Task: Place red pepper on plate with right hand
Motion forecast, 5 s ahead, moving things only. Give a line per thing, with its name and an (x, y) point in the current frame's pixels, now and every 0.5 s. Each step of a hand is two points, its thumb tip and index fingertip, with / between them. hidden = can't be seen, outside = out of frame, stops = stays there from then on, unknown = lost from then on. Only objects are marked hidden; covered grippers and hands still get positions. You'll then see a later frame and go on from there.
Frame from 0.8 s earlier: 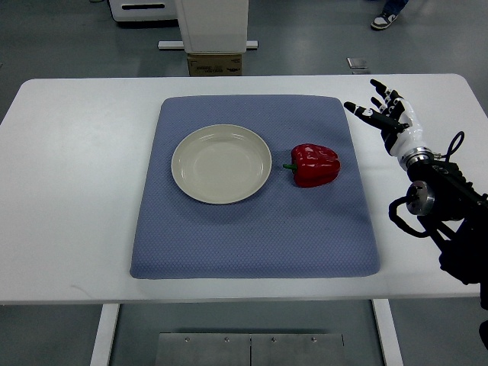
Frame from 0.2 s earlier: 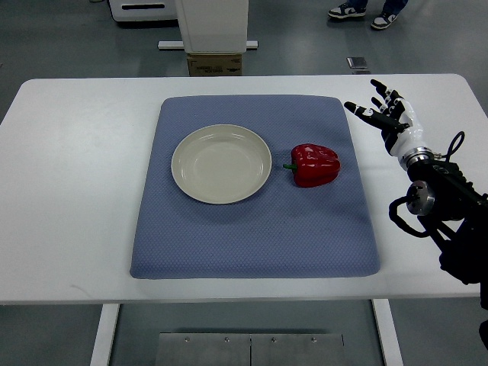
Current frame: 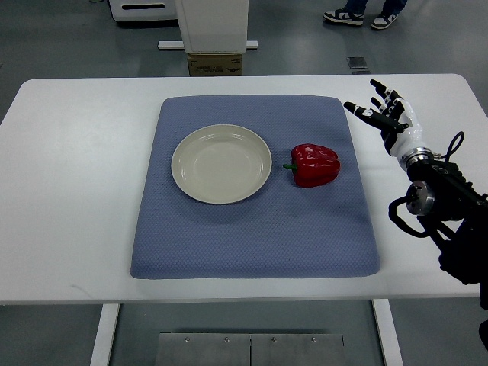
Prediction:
right robot hand: (345, 104)/(371, 81) (344, 103)/(371, 80) (346, 101)/(372, 78) (344, 99)/(370, 75) (329, 112)/(346, 77) (310, 127)/(317, 81) (303, 153)/(296, 102) (307, 174)/(292, 124) (314, 184)/(298, 137) (314, 185)/(299, 141) (312, 181)/(297, 143)

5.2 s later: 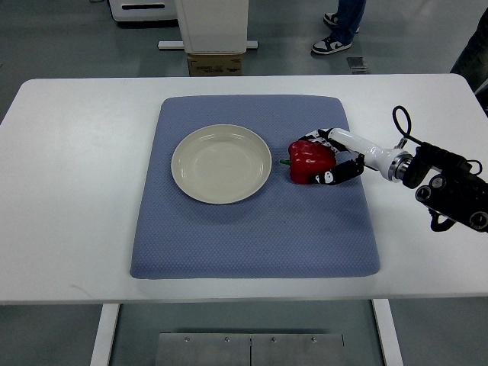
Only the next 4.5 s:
red bell pepper: (311, 161) (292, 128) (263, 138) (235, 150) (224, 158) (226, 162) (230, 165) stops
right robot hand: (310, 178)/(296, 143) (290, 147)/(277, 109) (263, 157)/(248, 119) (236, 168)/(221, 131) (225, 176)/(210, 139) (227, 181)/(211, 142) (244, 173)/(231, 130) (277, 143)/(272, 97) (305, 124)/(312, 84) (331, 111)/(351, 82)

